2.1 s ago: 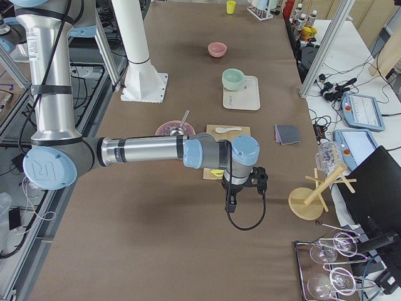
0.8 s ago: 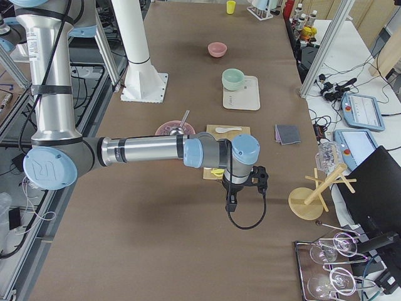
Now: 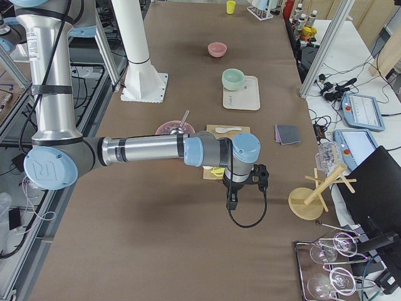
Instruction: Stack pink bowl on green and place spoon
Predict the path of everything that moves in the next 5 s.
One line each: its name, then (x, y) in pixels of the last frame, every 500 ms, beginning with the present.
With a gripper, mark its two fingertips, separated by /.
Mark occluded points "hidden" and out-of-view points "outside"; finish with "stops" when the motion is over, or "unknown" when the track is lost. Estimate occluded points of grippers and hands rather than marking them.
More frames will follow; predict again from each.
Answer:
robot's left gripper: outside outside outside outside outside outside/(238, 3) (230, 17)/(230, 22) (219, 35)/(220, 40) (214, 39)/(216, 44) (213, 44)/(214, 46) (212, 44)/(212, 45)
robot's right gripper: (228, 184)/(229, 206) (229, 183)/(229, 204) (230, 181)/(230, 202) (230, 179)/(231, 201) (234, 175)/(236, 196) (235, 174)/(239, 194) (233, 176)/(237, 196) (232, 177)/(235, 197) (232, 175)/(235, 195) (233, 174)/(236, 194) (234, 168)/(237, 189)

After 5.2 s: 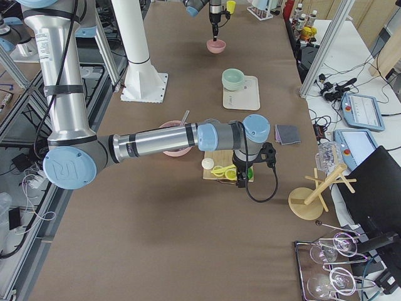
small pink bowl: (216, 46) (229, 35) (238, 28) (241, 29) (241, 29) (241, 29) (242, 30) (244, 32) (242, 48) (239, 62) (237, 67)
white spoon: (226, 130) (226, 130) (226, 130) (226, 130) (226, 130) (226, 130) (229, 128) (233, 124) (242, 119) (250, 115) (250, 114)
robot's left gripper: (213, 41)/(213, 41) (226, 26)/(226, 26) (232, 24)/(232, 25) (235, 25)/(235, 25) (235, 25)/(235, 25) (235, 25)/(235, 25) (235, 25)/(235, 25) (237, 26)/(237, 26) (236, 43)/(236, 43) (232, 63)/(232, 63) (229, 68)/(229, 68)
robot's right gripper: (236, 163)/(239, 183) (243, 138)/(246, 156) (240, 117)/(243, 131) (232, 120)/(236, 132) (233, 123)/(236, 133) (234, 126)/(237, 134) (234, 129)/(235, 132) (240, 125)/(240, 127) (255, 118)/(255, 120) (260, 114)/(260, 117) (260, 114)/(260, 117)

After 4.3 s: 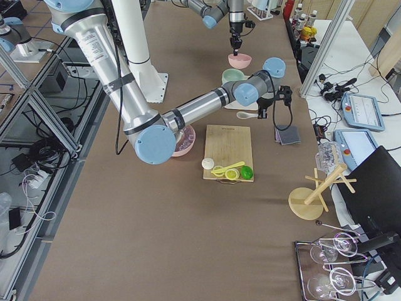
small pink bowl: (239, 61) (237, 65) (235, 69) (234, 73) stops
white spoon: (249, 115) (250, 114) (250, 114) (250, 110) (248, 94) (239, 72) (237, 73) (235, 74) (237, 76) stops
robot's left gripper: (233, 57)/(234, 57) (230, 67)/(230, 67) (228, 68)/(229, 68) (228, 68)/(229, 68) (233, 53)/(239, 55) (242, 24)/(247, 26) (239, 20)/(241, 23) (238, 20)/(240, 23) (238, 20)/(240, 23) (239, 10)/(241, 13) outside
robot's right gripper: (259, 115)/(259, 118) (260, 114)/(260, 117) (260, 113)/(261, 116) (260, 112)/(261, 115) (259, 100)/(259, 103) (244, 67)/(244, 70) (240, 67)/(240, 70) (242, 70)/(242, 73) (244, 64)/(243, 74) (242, 65)/(241, 78) (248, 108)/(252, 120)

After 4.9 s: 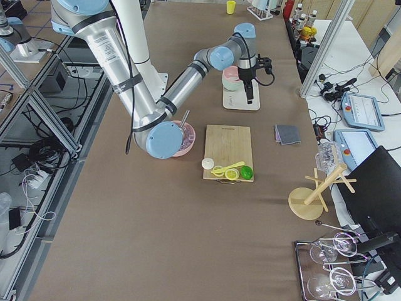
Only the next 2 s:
robot's left gripper: outside/(241, 0) outside outside/(227, 1) stops
robot's right gripper: (247, 95)/(250, 106) (243, 148)/(248, 166) (236, 176)/(238, 199) stops

